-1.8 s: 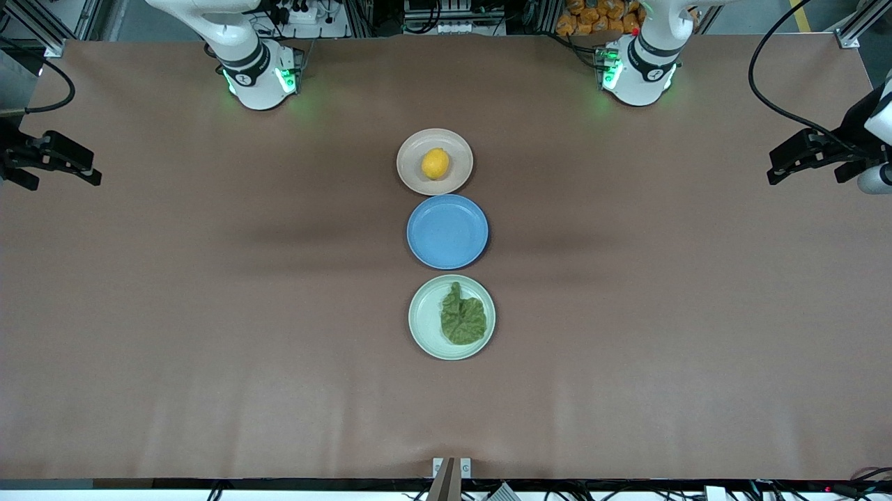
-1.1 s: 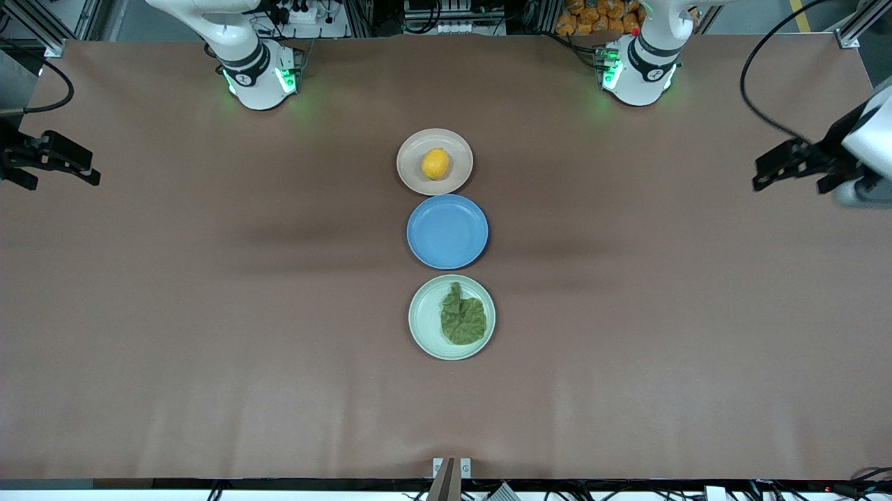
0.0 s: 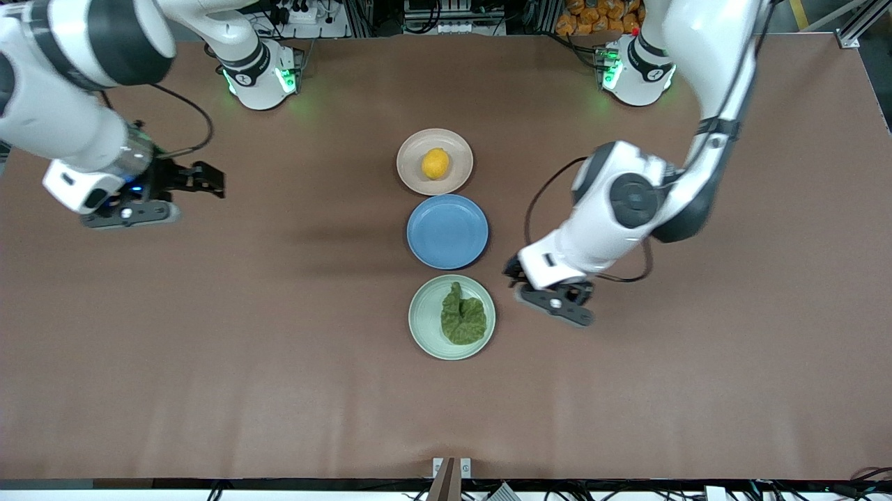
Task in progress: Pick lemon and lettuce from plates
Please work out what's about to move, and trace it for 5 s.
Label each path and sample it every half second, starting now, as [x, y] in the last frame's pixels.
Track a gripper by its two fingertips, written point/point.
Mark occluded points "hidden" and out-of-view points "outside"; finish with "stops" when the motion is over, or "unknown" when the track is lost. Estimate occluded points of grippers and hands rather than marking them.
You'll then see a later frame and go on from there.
yellow lemon: [436, 164] [436, 164] [436, 164] [436, 164] [436, 164] [436, 164] [436, 164] [435, 163] [425, 166] [382, 190] [314, 227]
green lettuce leaf: [463, 316] [463, 316] [463, 316] [463, 316] [460, 322] [459, 328] [466, 332] [474, 331] [498, 327] [549, 326] [599, 327]
robot's left gripper: [510, 285]/[552, 303] [451, 283]/[487, 303] [437, 292]/[469, 313] [443, 300]/[474, 321] [446, 304]/[475, 323] [451, 313]/[467, 323] [464, 320]/[467, 322] [476, 317]/[478, 318] [487, 307]/[489, 308] [573, 305]/[575, 305] [649, 300]/[651, 300]
robot's right gripper: [173, 199]/[221, 193] [238, 186]/[283, 185] [302, 165]/[344, 169] [356, 145]/[394, 154] [389, 152]/[423, 165] [407, 162]/[440, 175] [422, 154]/[455, 164] [424, 156]/[453, 164] [423, 159]/[445, 166] [384, 170]/[408, 179] [315, 210]/[341, 216]

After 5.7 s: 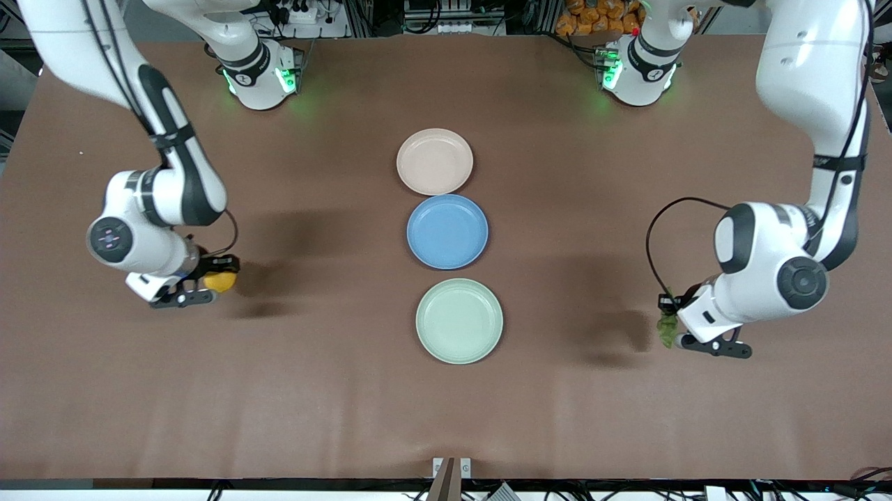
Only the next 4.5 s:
green lettuce leaf: [669, 328] [658, 329] [649, 334] stops
robot's left gripper: [668, 312]/[670, 312] [655, 321]/[661, 322] [642, 321]/[675, 327] [646, 324]/[686, 331] [681, 299]/[730, 308] [711, 267]/[766, 275] [736, 244]/[795, 248] [754, 225]/[817, 228] [759, 205]/[823, 206] [761, 201]/[825, 202]
robot's right gripper: [208, 272]/[234, 269] [192, 285]/[221, 280] [181, 292]/[218, 286] [147, 285]/[189, 279] [98, 246]/[145, 242] [44, 224]/[99, 219] [21, 188]/[79, 186] stops

